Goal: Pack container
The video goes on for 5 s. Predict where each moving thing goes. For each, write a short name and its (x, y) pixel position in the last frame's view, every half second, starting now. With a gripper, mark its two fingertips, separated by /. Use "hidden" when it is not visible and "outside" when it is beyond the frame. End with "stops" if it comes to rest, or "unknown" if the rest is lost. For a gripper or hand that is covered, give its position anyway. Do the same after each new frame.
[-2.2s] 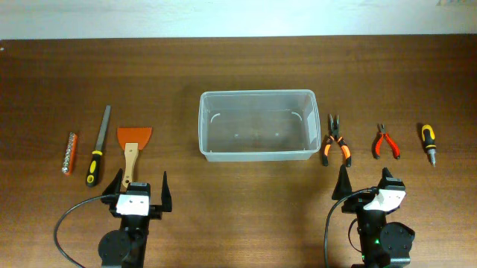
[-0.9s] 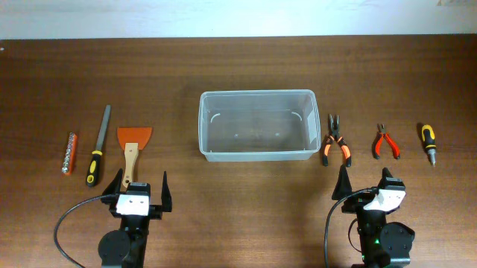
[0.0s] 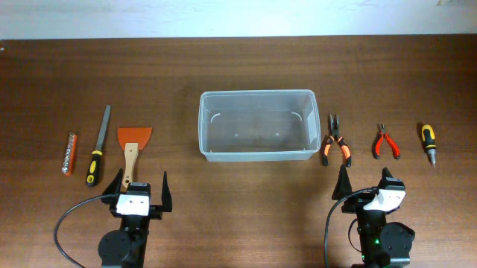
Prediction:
robot's left gripper: (123, 171)/(164, 174) (133, 173)/(170, 175) (137, 176)/(173, 178) (115, 139)/(155, 137) (108, 115)/(149, 113) (112, 152)/(148, 147) (106, 151)/(140, 144) (110, 147)/(138, 141) (113, 153)/(143, 147) (116, 156)/(145, 150) (120, 158)/(143, 154)
robot's right gripper: (344, 167)/(382, 169) (337, 169)/(375, 168) (330, 174)/(368, 170) (336, 129)/(376, 125) (359, 116)/(400, 121) (366, 119)/(403, 130) (364, 120)/(399, 133) stops

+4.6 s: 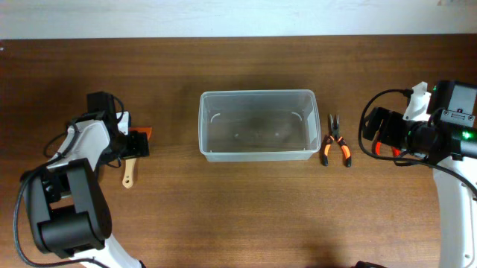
orange scraper with wooden handle: (133, 153) (133, 153) (133, 153) (134, 131) (191, 97) (257, 98) (265, 117) (271, 120) (275, 118) (276, 117) (275, 124)
robot's left gripper: (117, 158)/(146, 152) (121, 158)/(142, 155) (127, 156)/(138, 155) (125, 135)/(136, 135) (175, 68)/(185, 75) (255, 94)/(259, 105) (258, 113)/(261, 123) (268, 119)/(270, 128) (273, 111)/(274, 121) (274, 111)/(275, 121) (272, 107)/(276, 128)

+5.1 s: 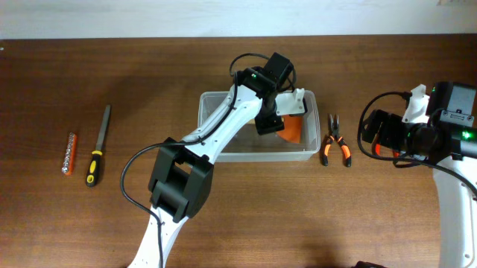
metal file with black and yellow handle: (98, 147) (98, 147) (98, 147) (98, 147) (98, 147) (98, 147) (99, 146) (100, 146) (101, 126) (196, 102) (267, 105)
robot's left gripper: (271, 109)/(275, 130) (216, 67)/(231, 90) (85, 112)/(117, 113) (88, 150)/(115, 149) (87, 159)/(109, 159) (93, 162)/(111, 162) (95, 160)/(107, 160) (99, 160)/(102, 160) (98, 140)/(101, 140) (168, 85)/(171, 88) (257, 111)/(257, 115)

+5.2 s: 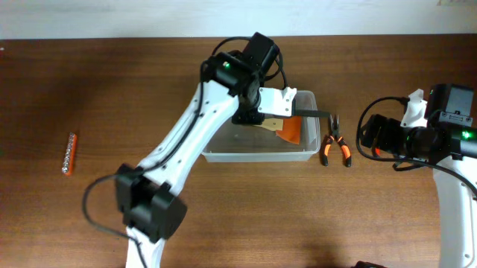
metal file with black and yellow handle: (282, 112) (262, 111) (260, 113) (259, 115) stops
robot's left gripper: (256, 109)/(256, 114) (242, 109)/(242, 113) (243, 113)/(243, 117) (244, 103)/(245, 119) (233, 92)/(241, 123) (155, 60)/(183, 93) (51, 126)/(85, 122) (60, 156)/(82, 151) (58, 157)/(75, 155) (64, 148)/(82, 146) (65, 149)/(82, 148)

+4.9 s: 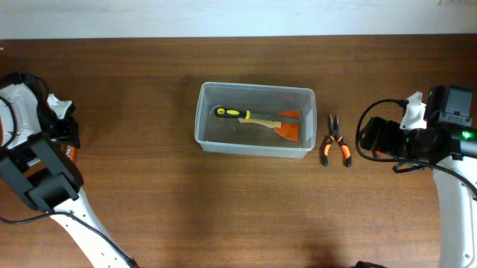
orange rail of metal sockets: (69, 153) (69, 153) (72, 153) (116, 120) (219, 95) (246, 118) (233, 128) (228, 125) stops
robot's left gripper: (64, 148)/(81, 147) (68, 153)/(83, 152) (76, 157)/(77, 157) (114, 119)/(116, 119) (219, 75)/(220, 78) (248, 120)/(248, 123) (233, 132)/(233, 135) (225, 120)/(225, 123) (228, 119)/(227, 125) (230, 100)/(237, 130) (137, 15)/(180, 43)

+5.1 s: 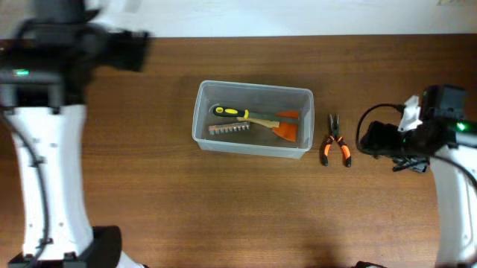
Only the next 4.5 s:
orange and black long-nose pliers: (336, 141) (336, 141) (336, 141) (336, 141) (336, 141) (339, 141) (345, 136) (316, 123) (287, 110) (269, 102)
robot's left gripper: (91, 22)/(141, 40) (20, 76)/(69, 68) stops
robot's right gripper: (362, 143)/(396, 156) (347, 157)/(380, 162) (341, 149)/(375, 150) (336, 149)/(364, 151) (337, 155)/(354, 156) (345, 155)/(346, 155) (352, 148)/(353, 148) (332, 102)/(333, 102) (290, 93)/(290, 93) (281, 110)/(281, 109)

